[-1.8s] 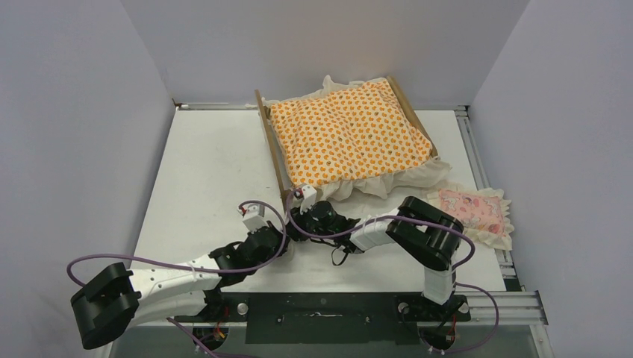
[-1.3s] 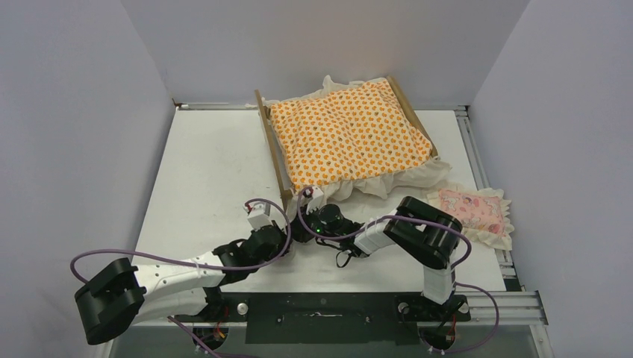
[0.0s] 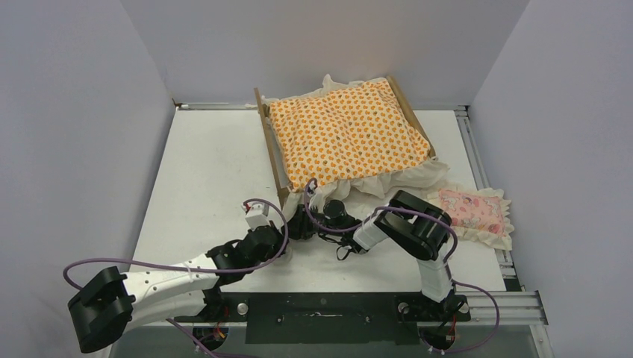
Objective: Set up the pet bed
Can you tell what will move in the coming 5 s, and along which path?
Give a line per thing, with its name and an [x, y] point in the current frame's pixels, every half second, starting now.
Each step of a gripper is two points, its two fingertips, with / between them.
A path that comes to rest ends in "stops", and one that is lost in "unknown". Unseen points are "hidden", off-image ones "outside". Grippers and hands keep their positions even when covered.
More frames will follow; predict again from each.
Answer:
cream tie string: [286, 247] hidden [281, 247] [282, 249] [282, 249] [281, 250] [277, 249] [275, 249] [274, 244] [280, 228] [286, 215]
robot's left gripper: [287, 239]/[288, 239] [285, 247]/[297, 248] [269, 234]/[277, 232] [272, 238]/[279, 236] [273, 237]/[281, 234] [283, 232]/[284, 231] [272, 237]/[273, 236] [272, 239]/[274, 238] [269, 234]/[270, 233] [244, 188]/[246, 187] [252, 146]/[254, 146]
robot's right gripper: [277, 232]/[281, 230] [279, 243]/[281, 242] [280, 245]/[283, 244] [281, 245]/[283, 244] [280, 245]/[283, 244] [280, 245]/[283, 244] [282, 245]/[294, 238] [284, 257]/[299, 250] [287, 256]/[291, 254] [308, 251]/[310, 249] [298, 229]/[301, 228]

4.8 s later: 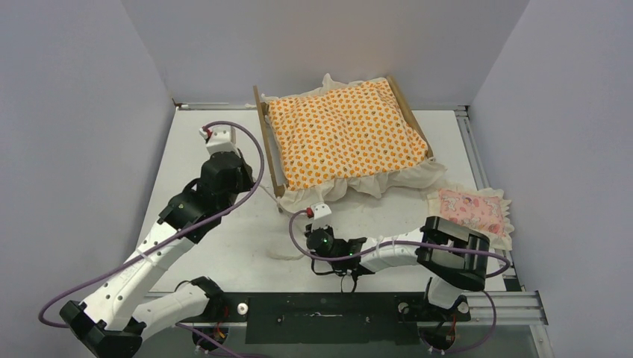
cream tie string: [285, 218] [287, 212] [288, 207] [288, 206] [286, 206] [285, 207] [286, 207] [285, 205] stops
robot's left gripper: [248, 168]/[249, 167] [251, 122]/[253, 122] [243, 116]/[245, 116] [252, 149]/[254, 149] [253, 150]/[255, 150] [247, 148]/[249, 149] [233, 153]/[235, 153] [243, 153]/[245, 153] [238, 144]/[240, 144] [233, 136]/[235, 136] [231, 127]/[233, 127]
robot's right gripper: [308, 240]/[310, 239] [297, 226]/[299, 225] [308, 224]/[311, 224] [296, 225]/[306, 216] [288, 203]/[298, 193] [301, 196]/[303, 194] [330, 199]/[333, 197] [306, 223]/[316, 215] [297, 233]/[310, 225] [293, 219]/[296, 218] [302, 223]/[305, 222]

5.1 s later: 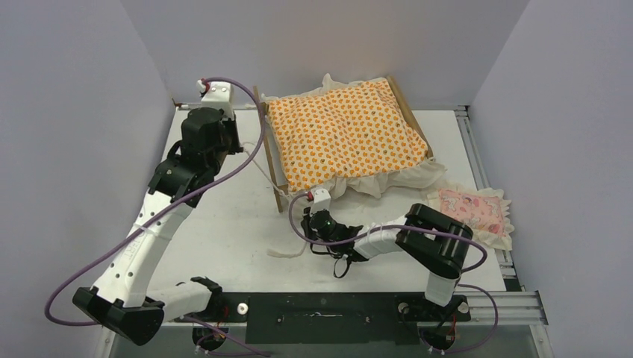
cream tie string: [284, 200] [262, 208] [270, 205] [273, 202] [273, 213] [279, 222] [279, 225] [276, 228] [277, 239] stops
robot's left gripper: [232, 129]/[233, 129] [217, 190]/[219, 189] [221, 241]/[223, 240] [221, 246]/[222, 244] [224, 238]/[225, 237] [218, 225]/[240, 209] [213, 208]/[243, 197] [195, 216]/[226, 203] [200, 218]/[231, 205] [242, 215]/[268, 211] [258, 211]/[284, 212]
robot's right gripper: [302, 223]/[305, 222] [277, 186]/[280, 184] [284, 164]/[287, 163] [294, 146]/[297, 146] [272, 188]/[275, 187] [287, 236]/[297, 230] [288, 217]/[302, 209] [278, 217]/[281, 215] [261, 228]/[271, 219] [347, 182]/[367, 178] [380, 190]/[403, 189]

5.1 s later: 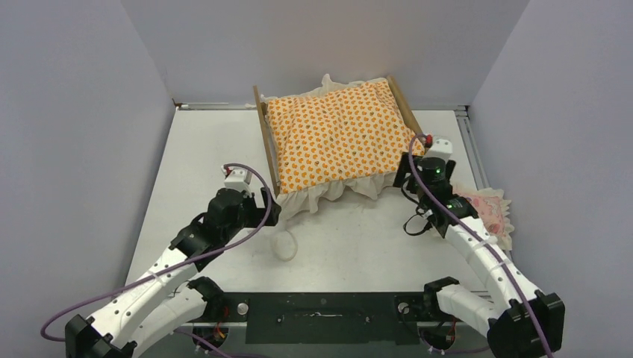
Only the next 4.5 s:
pink frilled pillow: [471, 213] [471, 213] [472, 213] [489, 179] [410, 127] [360, 121] [329, 129] [297, 136] stops
robot's left gripper: [252, 206]/[280, 207] [231, 199]/[263, 201] [231, 200]/[262, 203] [236, 201]/[267, 206] [234, 200]/[266, 206] [207, 199]/[242, 196] [198, 198]/[233, 193] [201, 197]/[236, 193] [189, 197]/[224, 190] [139, 220]/[176, 208]
robot's right gripper: [401, 173]/[431, 177] [463, 200]/[485, 225] [458, 220]/[467, 232] [481, 188]/[484, 190] [425, 131]/[429, 131] [335, 129]/[336, 127] [304, 134]/[305, 132] [299, 152]/[301, 147] [313, 140]/[328, 120] [398, 152]/[434, 148]

